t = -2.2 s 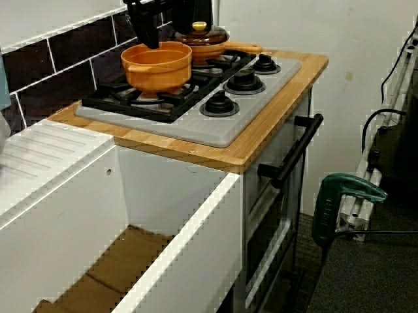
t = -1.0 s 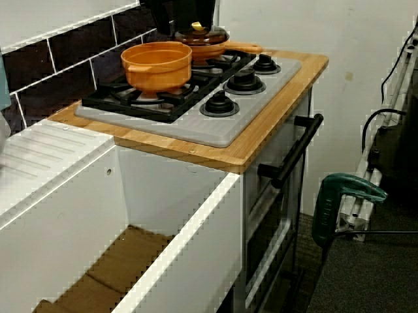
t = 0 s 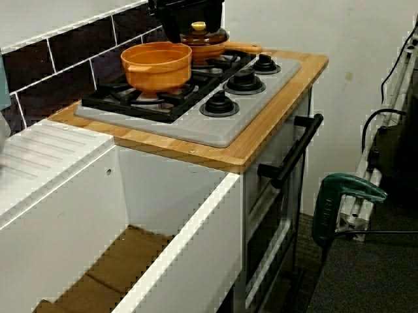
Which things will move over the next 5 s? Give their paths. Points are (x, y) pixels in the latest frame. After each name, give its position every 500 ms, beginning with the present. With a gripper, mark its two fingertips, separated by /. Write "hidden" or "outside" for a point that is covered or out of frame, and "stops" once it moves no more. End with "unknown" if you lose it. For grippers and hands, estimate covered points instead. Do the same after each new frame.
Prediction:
glass lid with yellow knob: (201, 35) (201, 35) (201, 35) (201, 35) (201, 35) (201, 35) (201, 35) (201, 35) (201, 35) (192, 24) (182, 13)
black robot gripper: (175, 42)/(214, 31) outside outside outside (185, 29)/(219, 18) (185, 33)/(218, 22) (187, 33)/(215, 23) (188, 33)/(211, 25) (189, 33)/(208, 26) (182, 21)/(199, 15) (175, 10)/(190, 4)

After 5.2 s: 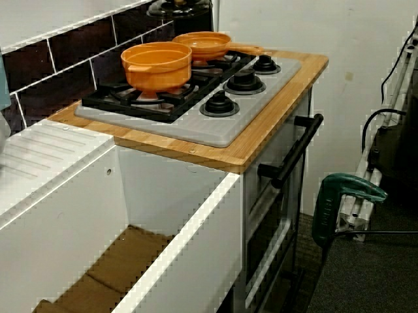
glass lid with yellow knob: (178, 9) (162, 21) (153, 30) (155, 37) (158, 43) (162, 47) stops
black robot gripper: (172, 5)/(186, 0) (153, 15)/(170, 9) (143, 23)/(162, 17) (144, 29)/(166, 23) (145, 35)/(170, 29) (145, 40)/(176, 33) (138, 35)/(172, 26) (144, 27)/(178, 18) (160, 18)/(192, 9) (177, 12)/(207, 3) (199, 15)/(223, 6)

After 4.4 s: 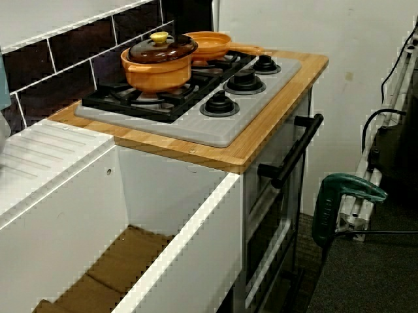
orange frying pan: (210, 47) (210, 47) (210, 47) (210, 47) (210, 47) (210, 47) (209, 47) (209, 47) (206, 37) (202, 25) (200, 18)
black robot gripper: (172, 11)/(204, 3) (194, 15)/(220, 5) (212, 22)/(234, 11) (224, 33)/(246, 23) (235, 45)/(257, 35) (234, 48)/(255, 39) (234, 52)/(252, 42) (233, 55)/(249, 46) (230, 46)/(246, 37) (228, 35)/(242, 25) (226, 28)/(240, 18)

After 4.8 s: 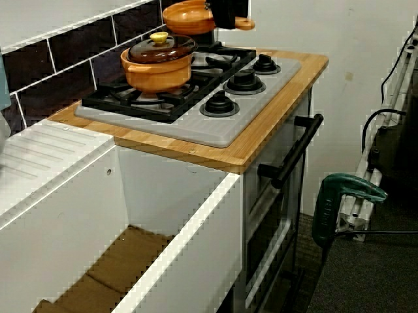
orange frying pan: (200, 18) hidden hidden hidden hidden hidden hidden hidden (187, 5) (191, 14) (195, 22)
black robot gripper: (226, 28)/(240, 18) outside outside outside outside outside outside outside (204, 18)/(223, 12) (207, 30)/(225, 24) (210, 38)/(228, 33)

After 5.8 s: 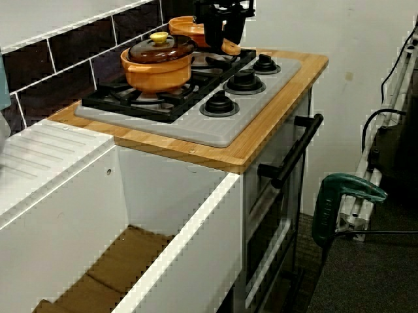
orange frying pan: (201, 33) (203, 38) (205, 44) (206, 48) stops
black robot gripper: (215, 48)/(233, 44) (207, 37)/(230, 32) (199, 26)/(228, 20) (193, 18)/(227, 10) outside outside outside (134, 20)/(168, 12) (136, 27)/(170, 19) (139, 36)/(172, 28) (140, 42)/(174, 34)

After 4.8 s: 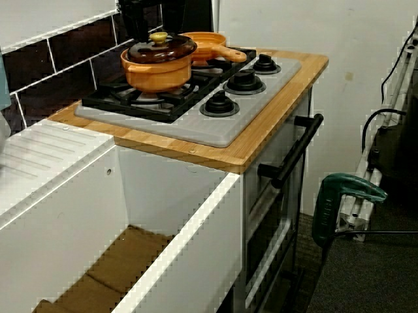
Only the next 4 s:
glass lid with yellow knob: (161, 49) (161, 49) (161, 49) (165, 48) (170, 43) (177, 31) (185, 20) (189, 23) (193, 27)
black robot gripper: (140, 41)/(174, 33) (140, 43)/(174, 35) (140, 45)/(174, 37) (148, 44)/(174, 36) (157, 38)/(177, 31) (166, 27)/(186, 20) (176, 15)/(194, 9) (180, 19)/(198, 13) (184, 23)/(202, 16)

